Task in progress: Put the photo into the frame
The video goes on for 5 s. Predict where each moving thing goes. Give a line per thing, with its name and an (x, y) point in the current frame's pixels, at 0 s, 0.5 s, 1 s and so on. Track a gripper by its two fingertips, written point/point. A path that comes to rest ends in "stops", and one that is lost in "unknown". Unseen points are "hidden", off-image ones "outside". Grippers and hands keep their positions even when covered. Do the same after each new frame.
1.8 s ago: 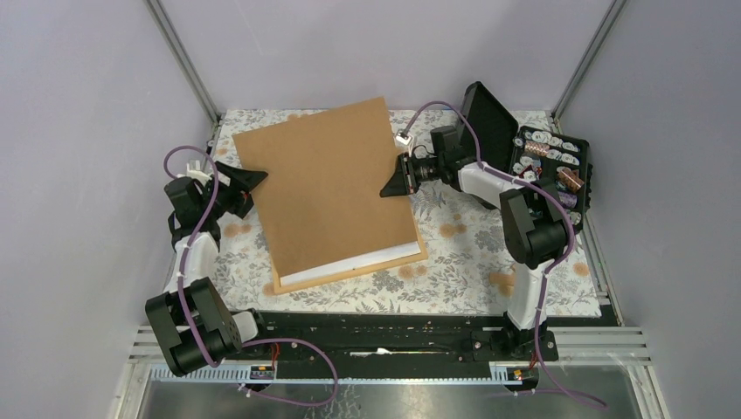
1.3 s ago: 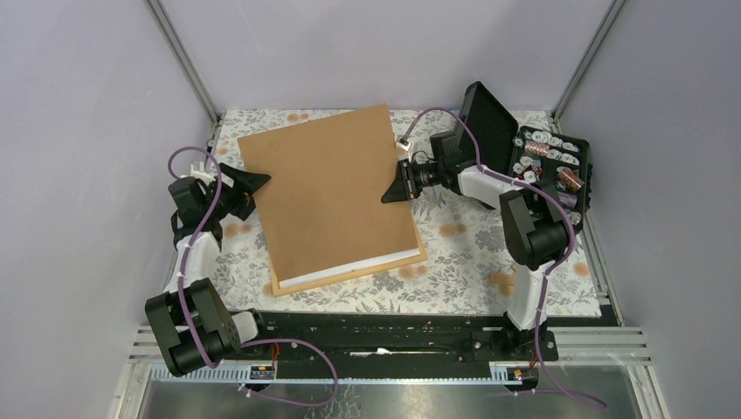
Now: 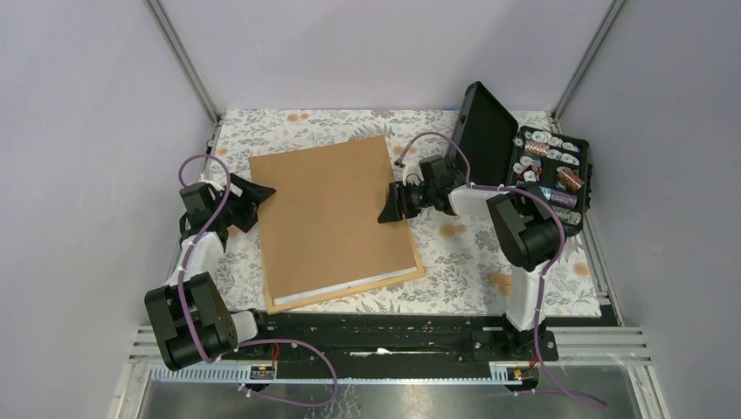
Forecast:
brown backing board: (331, 214) (332, 219) (335, 225) (339, 231) (339, 231) (338, 230) (334, 226) (326, 199) (327, 208) (329, 218) (330, 221)
light wooden picture frame: (333, 230) (336, 233) (339, 235) (344, 235) (344, 235) (342, 233) (338, 227) (329, 200) (331, 209) (333, 219) (333, 222)
white photo sheet: (333, 229) (336, 232) (339, 234) (344, 234) (344, 234) (342, 232) (338, 227) (329, 200) (331, 209) (333, 219) (333, 222)
robot's left gripper: (264, 211)/(275, 189) (265, 219)/(277, 199) (271, 231)/(284, 208) (271, 242)/(285, 218) (248, 212)/(267, 189) (287, 168)/(309, 155) (292, 169)/(312, 154) (252, 163)/(271, 143) (268, 167)/(284, 149) (263, 211)/(280, 190) (251, 214)/(275, 195)
robot's right gripper: (380, 220)/(388, 217) (380, 220)/(391, 216) (385, 221)/(399, 215) (399, 214)/(421, 206) (402, 217)/(428, 217) (403, 263)/(426, 274) (401, 252)/(423, 264) (397, 204)/(424, 208) (387, 217)/(413, 224) (387, 213)/(413, 218) (387, 215)/(413, 218)

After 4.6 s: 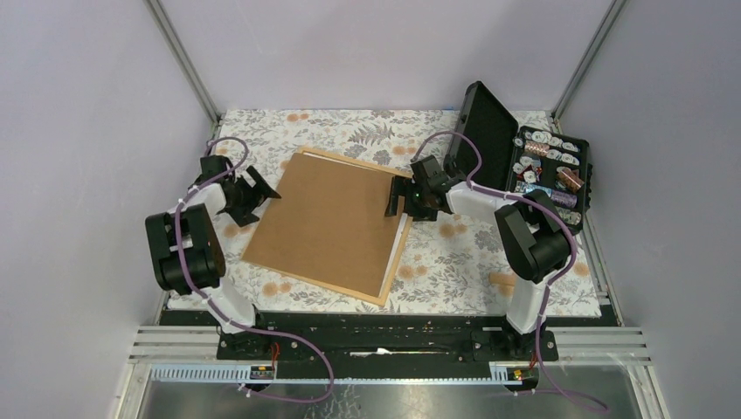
brown backing board: (330, 221) (330, 221) (330, 221) (330, 221) (332, 222) (332, 222) (334, 222) (340, 223) (346, 223) stops
light wooden picture frame: (333, 222) (333, 222) (333, 222) (333, 222) (333, 222) (333, 222) (336, 222) (341, 222) (347, 222) stops
white photo sheet: (333, 222) (333, 222) (333, 222) (333, 222) (333, 222) (333, 222) (336, 222) (341, 222) (347, 222) stops
robot's left gripper: (259, 217)/(279, 196) (255, 217)/(279, 199) (257, 220)/(281, 202) (258, 222)/(282, 204) (264, 223)/(288, 206) (276, 217)/(299, 201) (244, 208)/(263, 185) (261, 229)/(276, 206) (271, 244)/(285, 219) stops
robot's right gripper: (388, 214)/(414, 218) (387, 215)/(413, 218) (387, 215)/(413, 218) (386, 215)/(413, 218) (386, 215)/(413, 218) (386, 214)/(412, 218) (392, 236)/(419, 239) (384, 218)/(411, 222) (404, 247)/(429, 250) (403, 262)/(420, 266) (397, 264)/(412, 269)

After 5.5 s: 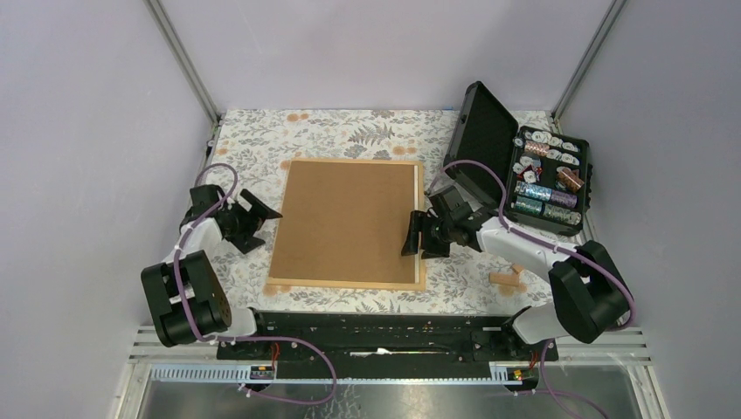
robot's left gripper: (264, 240)/(280, 216) (271, 235)/(289, 213) (275, 229)/(295, 210) (276, 226)/(296, 207) (279, 225)/(299, 206) (280, 226)/(301, 208) (280, 226)/(301, 208) (279, 224)/(300, 207) (281, 229)/(303, 211) stops
robot's right gripper: (403, 253)/(421, 255) (402, 254)/(410, 255) (406, 253)/(417, 254) (410, 250)/(422, 252) (418, 245)/(432, 247) (410, 244)/(418, 246) stops

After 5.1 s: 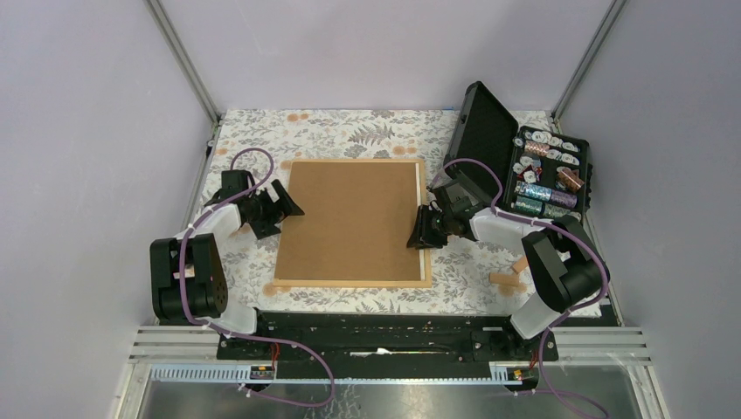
brown backing board: (351, 221) (358, 219) (358, 219) (359, 217) (360, 214) (361, 212) (363, 212) (364, 213) (363, 217) (366, 223) (366, 225)
robot's left gripper: (281, 230)/(303, 212) (288, 224)/(307, 207) (289, 224)/(308, 206) (291, 220)/(309, 203) (293, 216)/(310, 199) (296, 220)/(312, 202) (300, 221)/(322, 205) (301, 228)/(325, 212) (303, 235)/(328, 220) (308, 247)/(334, 233) (309, 254)/(336, 238)
robot's right gripper: (408, 245)/(416, 246) (407, 242)/(423, 245) (429, 252)/(440, 253) (424, 247)/(430, 249) (419, 244)/(430, 248) (417, 239)/(435, 242) (419, 236)/(437, 239) (421, 234)/(439, 237) (423, 232)/(442, 234) (426, 226)/(444, 228) (426, 224)/(445, 226)

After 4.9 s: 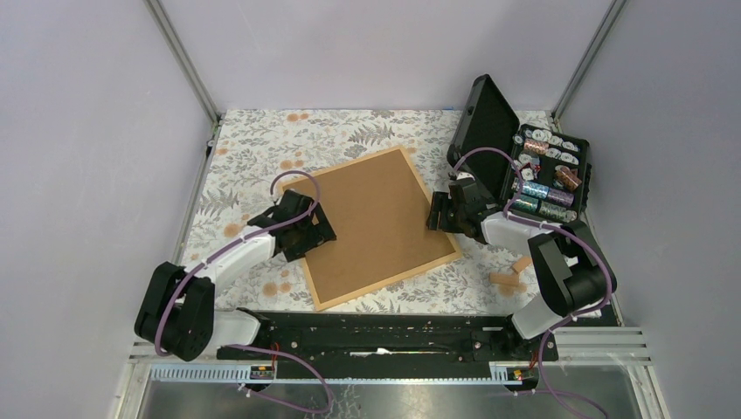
brown backing board: (367, 225) (357, 225) (342, 227) (342, 227) (352, 223) (360, 226) (360, 226) (360, 226) (357, 220) (352, 218) (351, 218)
light wooden picture frame: (367, 225) (357, 225) (342, 227) (342, 227) (352, 223) (360, 226) (360, 226) (360, 226) (357, 220) (352, 218) (351, 218)
robot's left gripper: (310, 253)/(337, 238) (327, 251)/(358, 244) (337, 244)/(367, 233) (264, 227)/(282, 203) (287, 239)/(306, 218) (299, 232)/(319, 211) (285, 222)/(304, 200) (282, 208)/(301, 187) (298, 202)/(310, 180) (306, 199)/(319, 177) (275, 215)/(296, 195)
robot's right gripper: (426, 225)/(445, 226) (421, 223)/(440, 225) (408, 227)/(424, 229) (407, 235)/(429, 237) (410, 237)/(435, 237) (418, 240)/(446, 237) (417, 236)/(445, 234) (414, 233)/(442, 232) (414, 230)/(442, 229) (405, 225)/(431, 224) (405, 229)/(434, 222)

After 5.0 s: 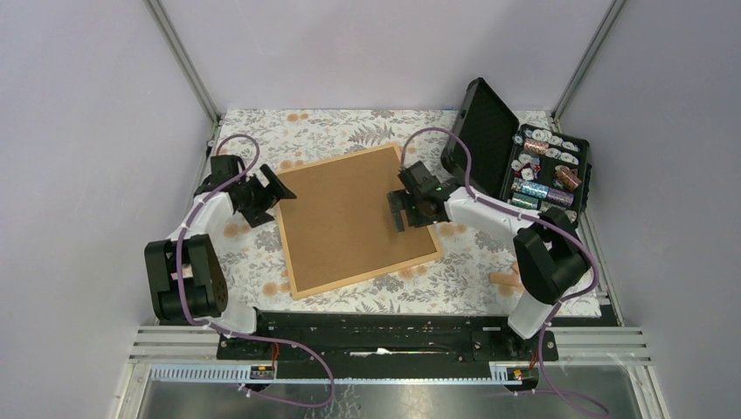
brown backing board: (351, 218) (351, 218) (351, 218) (358, 216) (370, 214) (379, 212) (375, 212) (375, 217) (377, 231) stops
light wooden picture frame: (351, 218) (351, 218) (351, 218) (358, 216) (370, 214) (379, 212) (375, 212) (375, 217) (377, 231) stops
robot's left gripper: (273, 217)/(293, 196) (273, 240)/(287, 215) (283, 247)/(297, 222) (287, 248)/(304, 225) (342, 280)/(365, 265) (289, 200)/(311, 181) (298, 167)/(317, 149) (305, 194)/(324, 177) (304, 235)/(326, 219) (292, 249)/(319, 236) (293, 259)/(321, 247)
robot's right gripper: (401, 227)/(429, 220) (329, 244)/(351, 239) (381, 214)/(410, 208) (395, 184)/(422, 179) (374, 170)/(400, 165) (370, 184)/(398, 181) (403, 248)/(431, 249) (411, 247)/(439, 254) (428, 246)/(458, 246) (427, 236)/(456, 237) (426, 236)/(456, 237)

